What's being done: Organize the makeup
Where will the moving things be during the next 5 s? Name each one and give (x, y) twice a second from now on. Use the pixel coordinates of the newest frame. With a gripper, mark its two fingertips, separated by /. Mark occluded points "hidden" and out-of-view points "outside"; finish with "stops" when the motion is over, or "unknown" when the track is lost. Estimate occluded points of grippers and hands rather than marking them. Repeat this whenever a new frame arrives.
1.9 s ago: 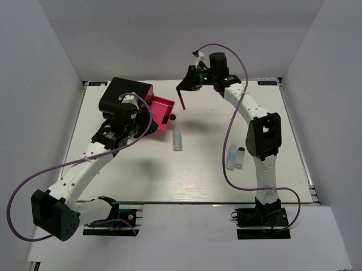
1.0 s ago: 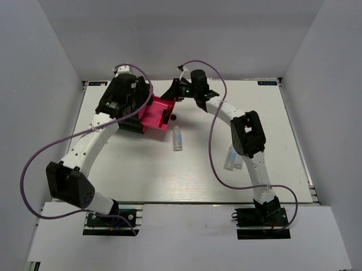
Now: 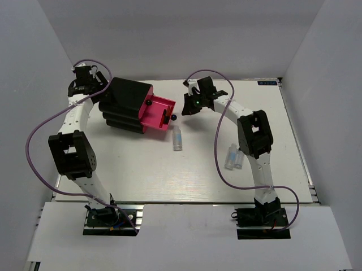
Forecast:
pink drawer with black knob: (158, 112) (154, 112) (147, 110) (142, 109) stops
pink drawer with black knob: (140, 116) (140, 116) (141, 117) (142, 117) (142, 117) (143, 117) (143, 117) (150, 118) (158, 120) (161, 121) (162, 121)
robot's left gripper: (96, 100)/(110, 92) (102, 99)/(116, 92) (104, 98)/(117, 92) (106, 98)/(119, 92) (107, 100)/(119, 92) (107, 100)/(119, 92) (107, 101)/(119, 92) (107, 101)/(119, 92) (107, 101)/(119, 92) (102, 104)/(115, 94) (120, 92)/(135, 84)
robot's right gripper: (182, 114)/(182, 114) (168, 115)/(168, 115) (154, 112)/(154, 112) (151, 113)/(151, 113) (153, 114)/(155, 113) (152, 119)/(155, 116) (153, 118)/(155, 116) (157, 119)/(159, 117) (170, 123)/(172, 121) (175, 123)/(179, 120) (187, 121)/(191, 117)

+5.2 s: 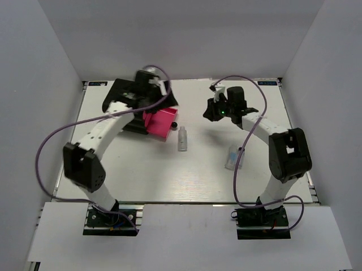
clear bottle with blue label: (182, 139) (181, 138) (181, 138) (178, 132) (166, 115) (167, 118) (167, 121) stops
robot's left gripper: (160, 109)/(176, 104) (174, 138)/(188, 137) (175, 141)/(183, 141) (178, 127)/(186, 128) (158, 113)/(167, 114) (159, 115)/(167, 116) (158, 118)/(169, 119) (165, 117)/(171, 118) (218, 126)/(229, 129) (226, 150)/(238, 154) (222, 156)/(234, 159)
robot's right gripper: (204, 115)/(206, 114) (219, 122)/(224, 120) (221, 121)/(225, 120) (221, 121)/(225, 120) (220, 122)/(225, 121) (220, 125)/(225, 124) (220, 125)/(225, 124) (222, 125)/(224, 125) (234, 128)/(240, 128) (245, 132)/(252, 133) (246, 136)/(253, 136)

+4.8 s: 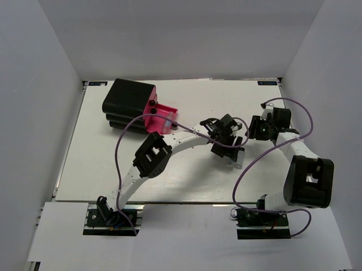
clear bottle with blue label: (231, 157) (225, 153) (208, 148) (176, 123) (163, 117) (160, 120) stops
small clear bottle with black cap: (240, 158) (240, 158) (238, 158) (238, 158) (238, 158) (238, 158) (238, 158) (238, 158) (225, 141) (190, 125) (169, 113)
robot's left gripper: (223, 156)/(236, 160) (217, 155)/(227, 159) (206, 153)/(213, 156) (166, 120)/(174, 122) (154, 122)/(162, 123) (154, 119)/(165, 121) (160, 112)/(163, 112) (151, 114)/(158, 113) (141, 116)/(149, 115) (136, 116)/(144, 115) (134, 117)/(142, 116)
robot's right gripper: (246, 134)/(253, 135) (246, 136)/(253, 136) (245, 136)/(251, 137) (245, 138)/(245, 138) (244, 139)/(244, 139) (240, 142)/(246, 141) (239, 148)/(245, 147) (233, 156)/(240, 156) (224, 144)/(229, 143) (182, 123)/(185, 122) (165, 103)/(169, 105)

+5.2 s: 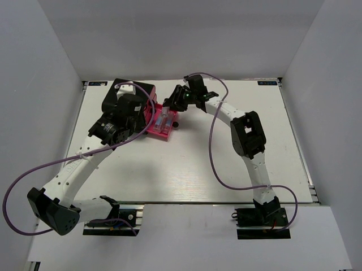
small clear bottle with black cap: (165, 110) (159, 114) (159, 116) (158, 118) stops
robot's right gripper: (163, 106)/(167, 109) (157, 111)/(161, 114) (157, 114)/(161, 116) (156, 116)/(160, 118) (155, 116)/(159, 119) (152, 116)/(159, 120) (160, 114)/(163, 116) (171, 117)/(172, 116) (181, 122)/(188, 118) (177, 129)/(183, 124) (174, 129)/(178, 125)

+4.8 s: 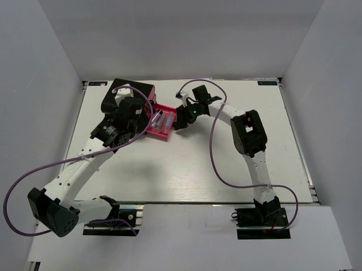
pink drawer with black knob: (162, 121) (161, 122) (163, 122) (162, 122) (158, 120) (154, 119) (148, 118) (144, 117) stops
clear bottle with blue label: (168, 123) (168, 123) (170, 124) (169, 123) (166, 122) (160, 120) (157, 119) hidden hidden hidden hidden
robot's left gripper: (135, 120)/(146, 116) (136, 120)/(146, 116) (137, 123)/(147, 119) (127, 118)/(144, 111) (99, 95)/(115, 87) (95, 98)/(108, 88) (99, 100)/(110, 90) (98, 102)/(109, 91) (96, 108)/(107, 95) (85, 111)/(94, 97) (98, 110)/(109, 100)
robot's right gripper: (175, 129)/(180, 124) (173, 128)/(175, 126) (176, 130)/(178, 127) (175, 128)/(177, 125) (171, 127)/(173, 124) (168, 126)/(171, 123) (155, 122)/(157, 119) (153, 121)/(155, 117) (151, 127)/(156, 120) (157, 127)/(164, 118) (176, 121)/(185, 112)

